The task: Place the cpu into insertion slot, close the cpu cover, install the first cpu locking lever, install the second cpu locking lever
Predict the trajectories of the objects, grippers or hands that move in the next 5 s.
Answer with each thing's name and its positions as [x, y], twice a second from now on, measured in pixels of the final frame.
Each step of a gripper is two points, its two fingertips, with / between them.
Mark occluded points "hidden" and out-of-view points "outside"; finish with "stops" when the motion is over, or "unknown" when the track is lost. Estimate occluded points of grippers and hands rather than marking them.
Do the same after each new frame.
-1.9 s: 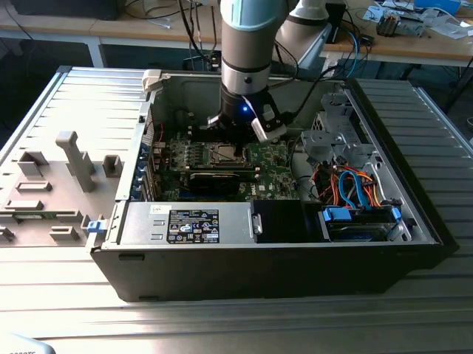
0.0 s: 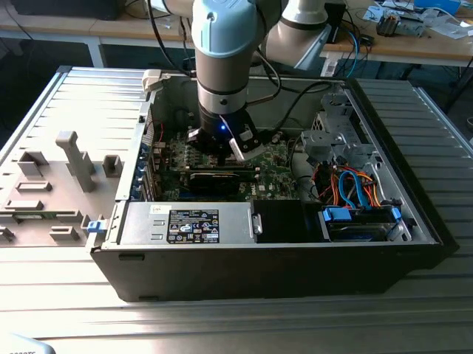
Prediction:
gripper: [221, 163]/[221, 163] [216, 164]/[216, 164] [211, 165]/[211, 165] [207, 163]/[207, 163] [207, 162]/[207, 162] [207, 162]/[206, 162] [207, 163]/[206, 163] [207, 162]/[207, 162] [213, 159]/[213, 159] [217, 158]/[216, 158] [217, 157]/[217, 158]

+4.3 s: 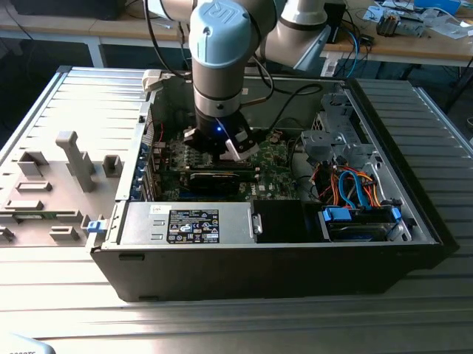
gripper: [216, 159]/[215, 159] [217, 158]/[217, 158] [217, 157]/[217, 157] [217, 156]/[217, 156] [217, 155]/[217, 155] [218, 154]/[217, 154] [218, 153]/[218, 153] [218, 154]/[218, 154] [223, 154]/[222, 154] [227, 152]/[227, 152] [229, 146]/[228, 146]

